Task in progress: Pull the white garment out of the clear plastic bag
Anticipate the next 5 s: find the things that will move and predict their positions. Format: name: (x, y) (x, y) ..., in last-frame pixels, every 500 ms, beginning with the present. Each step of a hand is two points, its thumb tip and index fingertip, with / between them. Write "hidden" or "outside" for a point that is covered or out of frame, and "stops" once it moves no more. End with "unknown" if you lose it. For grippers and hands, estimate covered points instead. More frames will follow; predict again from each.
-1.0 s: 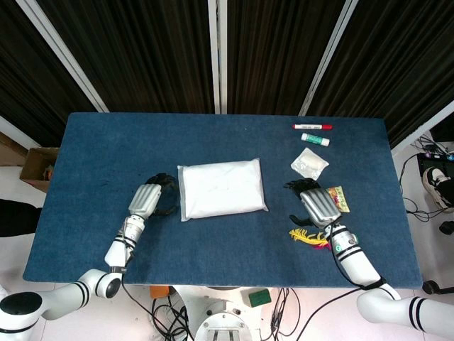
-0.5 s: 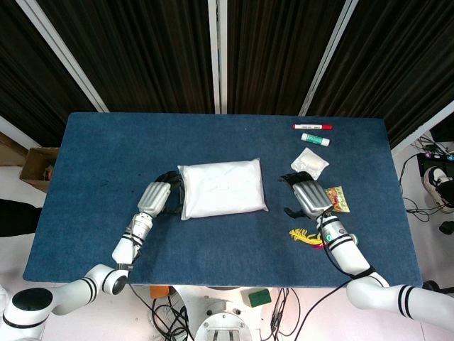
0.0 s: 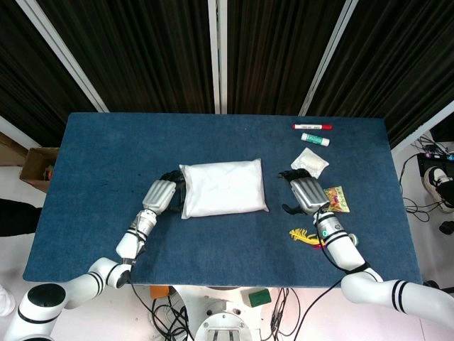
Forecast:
white garment: (223, 188) (227, 188) (227, 189) (222, 193) (225, 196) (225, 196) (227, 197) (228, 199) (225, 203) (203, 204) (191, 202)
clear plastic bag: (223, 188) (227, 188) (227, 189) (222, 193) (226, 196) (226, 196) (228, 197) (230, 198) (241, 200) (269, 193) (292, 194)
left hand: (184, 207)/(187, 186) (187, 205)/(190, 186) (187, 205)/(189, 187) (183, 212)/(183, 197) (186, 217)/(187, 204) (186, 217)/(187, 205) (189, 217)/(190, 206) (187, 216)/(188, 205) (171, 210)/(173, 198) (145, 204)/(146, 193) (128, 200)/(129, 190)
right hand: (282, 205)/(278, 175) (283, 204)/(278, 175) (284, 199)/(279, 171) (278, 203)/(273, 180) (271, 214)/(270, 204) (271, 214)/(269, 204) (270, 214)/(269, 204) (273, 211)/(273, 203) (290, 207)/(290, 200) (319, 204)/(319, 197) (342, 204)/(342, 197)

